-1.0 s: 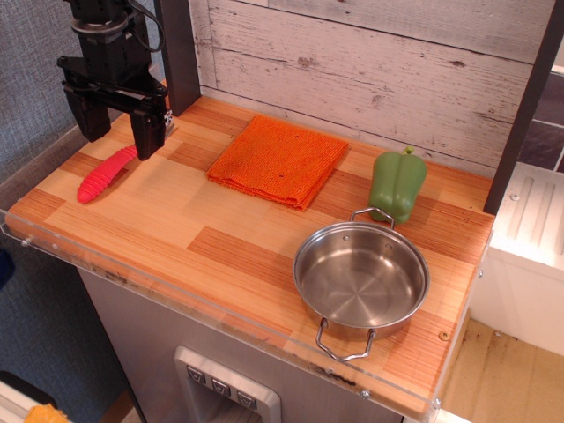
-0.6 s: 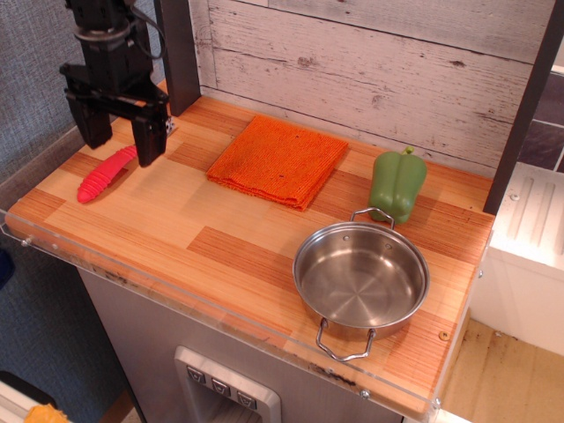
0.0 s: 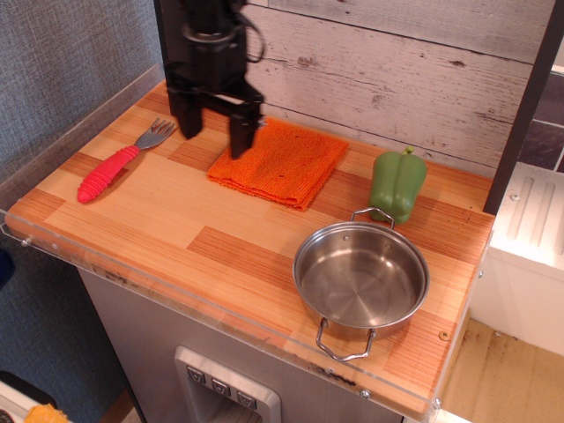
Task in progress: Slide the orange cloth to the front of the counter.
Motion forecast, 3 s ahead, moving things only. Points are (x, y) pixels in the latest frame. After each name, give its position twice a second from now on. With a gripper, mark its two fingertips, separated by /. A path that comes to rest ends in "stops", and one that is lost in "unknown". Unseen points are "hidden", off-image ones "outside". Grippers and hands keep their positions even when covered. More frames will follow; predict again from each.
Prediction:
orange cloth: (279, 161) (279, 161) (279, 161) (229, 202) (159, 232) (176, 232) (179, 232)
black robot gripper: (191, 134)/(239, 155) (217, 146)/(260, 169) (242, 159)/(281, 183) (187, 198)/(226, 226) (114, 229)/(152, 258) (133, 176)/(173, 204) (93, 136)/(137, 163)

